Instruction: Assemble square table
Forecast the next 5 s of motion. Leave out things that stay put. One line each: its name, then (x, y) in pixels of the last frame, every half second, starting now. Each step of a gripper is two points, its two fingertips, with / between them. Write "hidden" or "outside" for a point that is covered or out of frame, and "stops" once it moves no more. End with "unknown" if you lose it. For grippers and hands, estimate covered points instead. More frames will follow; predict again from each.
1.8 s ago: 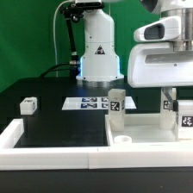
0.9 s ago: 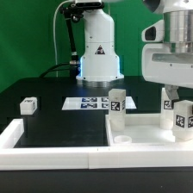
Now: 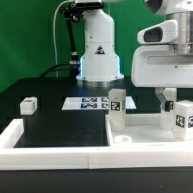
gripper: (171, 111)/outside (170, 113)/outside (171, 114)/outside (179, 113)/outside (178, 113)/outside (178, 112)/outside (179, 112)/outside (171, 111)/outside (168, 113)/outside (171, 115)/outside (174, 115)/outside

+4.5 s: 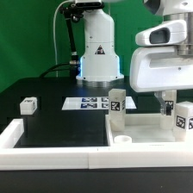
gripper: (171, 115)/outside (174, 115)/outside (180, 114)/outside (178, 114)/outside (179, 113)/outside (174, 111)/outside (172, 113)/outside (171, 115)/outside (172, 117)/outside (174, 117)/outside (179, 116)/(191, 114)

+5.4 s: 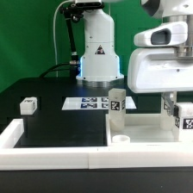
white table leg with tags: (185, 123) (182, 123) (179, 122) (176, 122) stops
white square tabletop: (150, 131) (148, 131) (145, 131) (144, 130) stops
gripper: (178, 116)/outside (177, 115)/outside (166, 114)/(183, 117) (156, 101)/(191, 105) (125, 86)/(162, 88) (108, 90)/(144, 91) (66, 92)/(100, 92) (46, 91)/(80, 93) (13, 95)/(43, 96) (1, 96)/(30, 97) (2, 98)/(29, 99)

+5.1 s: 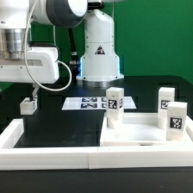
gripper: (3, 98)/(29, 100) (3, 99)/(30, 99) (3, 98)/(29, 97) (7, 100)/(33, 98) (14, 103)/(39, 101) (13, 110)/(38, 108) (11, 108)/(36, 108) (12, 107)/(37, 107) (12, 107)/(37, 106) (15, 108)/(39, 107) (21, 106)/(44, 104)

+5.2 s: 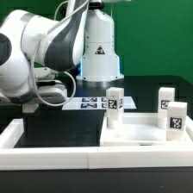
white table leg with tags: (31, 105) (32, 104) (33, 99) (37, 82) (39, 81) (42, 80) (46, 78) (56, 76) (67, 76) (81, 79) (84, 84)
gripper: (22, 106)/(43, 104) (28, 105)/(37, 105) (28, 101)/(38, 100) (32, 86)/(42, 85) (37, 88)/(47, 87) (37, 84)/(48, 82) (37, 79)/(49, 79) (46, 75)/(59, 75) (65, 74)/(79, 74) (75, 80)/(89, 80) (79, 86)/(93, 87)

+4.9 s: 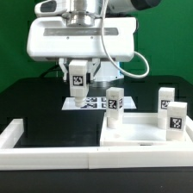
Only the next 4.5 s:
white table leg with tags: (79, 82) (102, 93) (110, 99) (113, 104) (114, 108) (112, 110) (112, 112) (114, 112) stops
gripper: (71, 84)/(85, 84) (98, 94)/(113, 94) (97, 96)/(112, 97) (105, 106)/(120, 106) (105, 107)/(120, 107) (104, 110)/(119, 110) (104, 113)/(119, 113) (106, 113)/(121, 113) (106, 112)/(121, 113) (108, 114)/(123, 115)

